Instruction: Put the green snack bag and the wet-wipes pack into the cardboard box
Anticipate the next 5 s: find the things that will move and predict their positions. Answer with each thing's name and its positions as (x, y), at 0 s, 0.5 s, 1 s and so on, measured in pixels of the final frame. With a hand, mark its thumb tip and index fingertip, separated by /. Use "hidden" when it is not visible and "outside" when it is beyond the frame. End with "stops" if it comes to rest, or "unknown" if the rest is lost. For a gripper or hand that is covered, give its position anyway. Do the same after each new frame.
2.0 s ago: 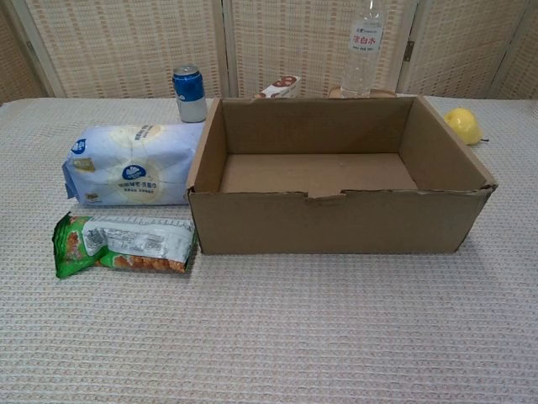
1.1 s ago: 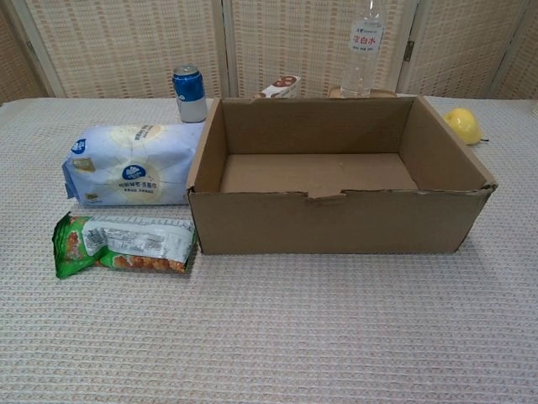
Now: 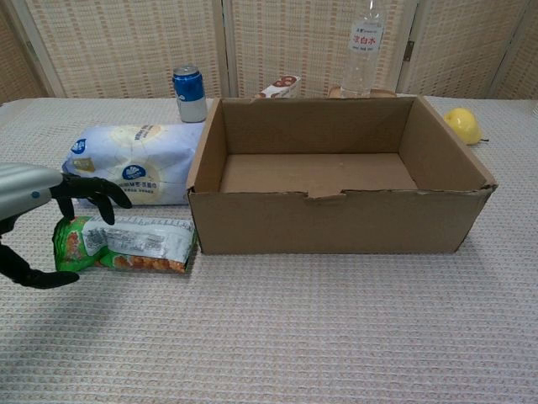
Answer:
green snack bag: (124, 244) (124, 244) (124, 244) (99, 250) (66, 235) (38, 77) (205, 68) (299, 83) (302, 157) (296, 191) (296, 191)
five-fingered robot hand: (78, 277)/(130, 206) (103, 257)/(149, 199) (109, 263)/(152, 210) (112, 256)/(123, 227) (72, 239)/(84, 207) (44, 94)/(55, 50) (215, 77)/(223, 38) (306, 94)/(315, 58) (303, 99)/(336, 27) (211, 90)/(248, 8) (137, 125)/(175, 57)

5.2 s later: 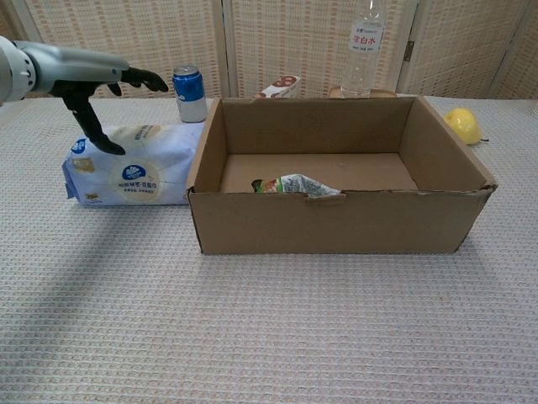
light blue wet-wipes pack: (136, 164) (136, 164) (137, 165) (135, 149) (107, 61) (183, 10) (313, 47) (333, 106) (308, 144) stops
five-fingered robot hand: (124, 152)/(166, 90) (119, 162)/(156, 107) (106, 180)/(134, 128) (106, 155)/(129, 112) (71, 60)/(100, 13) (142, 7)/(169, 0) (268, 51)/(290, 7) (290, 102)/(307, 33) (228, 82)/(253, 24) (161, 36)/(193, 0) outside

